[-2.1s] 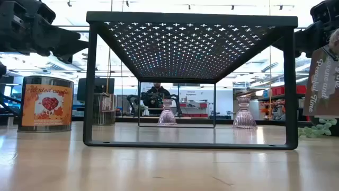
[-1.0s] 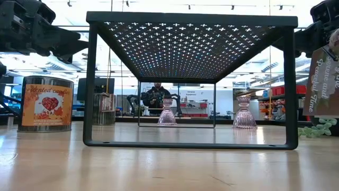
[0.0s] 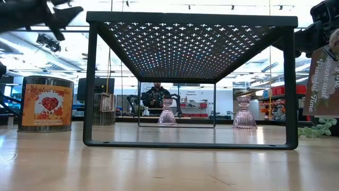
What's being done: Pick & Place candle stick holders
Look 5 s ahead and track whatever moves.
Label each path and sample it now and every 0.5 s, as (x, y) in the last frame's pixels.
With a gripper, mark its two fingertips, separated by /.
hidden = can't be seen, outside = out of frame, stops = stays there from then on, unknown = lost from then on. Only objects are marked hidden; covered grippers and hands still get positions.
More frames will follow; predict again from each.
silver candle tin with label: (103, 109) (103, 109) (103, 109) (103, 109) (106, 102) (122, 65) (139, 29) (149, 20) (156, 31) (156, 39) hidden
robot's left gripper: (82, 5)/outside (71, 5)/outside (87, 48)/(95, 41) (87, 91)/(97, 88) (91, 100)/(98, 99) (94, 96)/(94, 96) (125, 34)/(125, 34) (150, 11)/(150, 11) (147, 24)/(147, 24) (147, 34)/(147, 34) (151, 40)/(151, 40)
robot's right gripper: (275, 34)/(271, 37) (275, 34)/(271, 37) (275, 30)/(271, 32) outside/(277, 3) outside (278, 1)/(276, 6) (281, 1)/(280, 7) (281, 8)/(281, 14) stops

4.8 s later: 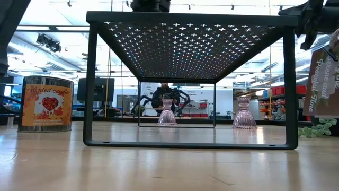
candle tin with orange label: (46, 104) (46, 104) (46, 104) (46, 104) (46, 104) (46, 104) (58, 104) (59, 105) (54, 105) stops
robot's left gripper: (150, 40)/(150, 40) (150, 40)/(152, 39) (152, 39)/(153, 37) (127, 17)/(129, 15) (37, 22)/(39, 21) (17, 58)/(25, 57) (20, 79)/(32, 76) (49, 77)/(65, 71) (47, 78)/(62, 73) (34, 70)/(49, 68) (25, 81)/(39, 80)
robot's right gripper: (281, 7)/(280, 13) (280, 8)/(280, 14) (280, 8)/(280, 14) (280, 8)/(280, 14) (282, 4)/(281, 11) (281, 7)/(281, 13) (280, 16)/(280, 22) (279, 23)/(281, 28) (279, 23)/(281, 28) (279, 25)/(280, 30) (278, 27)/(280, 32)

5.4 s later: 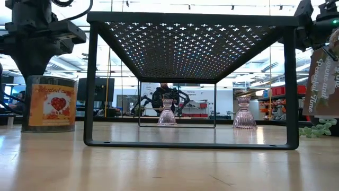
candle tin with orange label: (50, 104) (39, 94) (89, 2) (131, 13) (150, 22) (154, 28) (156, 30) stops
robot's left gripper: (30, 88)/(32, 88) (34, 68)/(34, 68) outside outside (141, 13)/(141, 13) (145, 21)/(145, 21) (146, 23)/(147, 20) (154, 2)/outside (152, 35)/(153, 34) (169, 72)/(171, 70) (161, 84)/(165, 82)
robot's right gripper: (279, 31)/(281, 36) (279, 32)/(282, 36) (279, 32)/(282, 36) (279, 32)/(282, 36) (279, 32)/(282, 36) (279, 32)/(282, 36) (279, 32)/(282, 36) (279, 31)/(281, 35) (278, 7)/(277, 14) (274, 16)/(273, 22) (275, 27)/(276, 31)

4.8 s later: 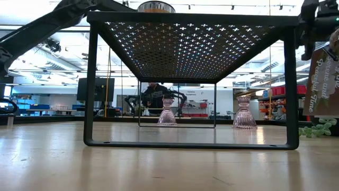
pink glass candlestick holder: (167, 112) (167, 112) (167, 112) (167, 112) (169, 110) (172, 98) (176, 86) (179, 79) hidden hidden hidden
robot's left gripper: (163, 83)/(167, 81) (162, 86)/(166, 84) (163, 96)/(168, 94) (165, 103)/(170, 101) (167, 101)/(168, 101) (168, 95)/(168, 95) (170, 81)/(171, 81) (179, 56)/(179, 56) (180, 34)/(180, 33) (177, 33)/(177, 32) (178, 31)/(178, 30)
robot's right gripper: (274, 24)/(275, 30) (275, 28)/(277, 33) (275, 29)/(277, 34) (276, 29)/(277, 33) (276, 29)/(277, 33) (271, 25)/(272, 30) (267, 30)/(269, 35) (241, 28)/(244, 31) (199, 28)/(201, 32) (186, 30)/(192, 37) (181, 30)/(187, 37)

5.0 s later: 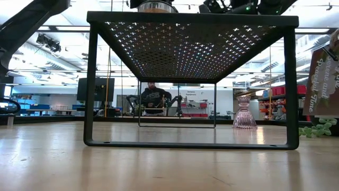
robot's left gripper: (178, 31)/(178, 30) (178, 30)/(178, 30) (178, 33)/(179, 31) (158, 18)/(160, 14) (148, 10)/(149, 7) stops
robot's right gripper: (181, 30)/(187, 37) (171, 37)/(176, 42) (173, 35)/(175, 39) (185, 24)/(187, 28) (186, 28)/(189, 32) (194, 39)/(198, 44) (187, 43)/(191, 47) (185, 44)/(192, 51) (181, 35)/(189, 45) (187, 20)/(194, 30) (234, 42)/(242, 50)

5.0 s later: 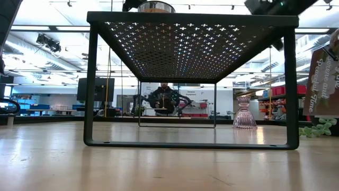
pink glass candlestick holder: (244, 113) (244, 113) (244, 113) (246, 113) (246, 113) (245, 113) (245, 112) (248, 106) (251, 100) (243, 71) (226, 28)
robot's right gripper: (234, 42)/(242, 50) (247, 71)/(253, 75) (238, 86)/(244, 89) (239, 95)/(246, 98) (239, 92)/(246, 94) (246, 89)/(253, 91) (247, 94)/(254, 96) (247, 102)/(251, 103) (253, 96)/(253, 96) (250, 47)/(250, 47) outside

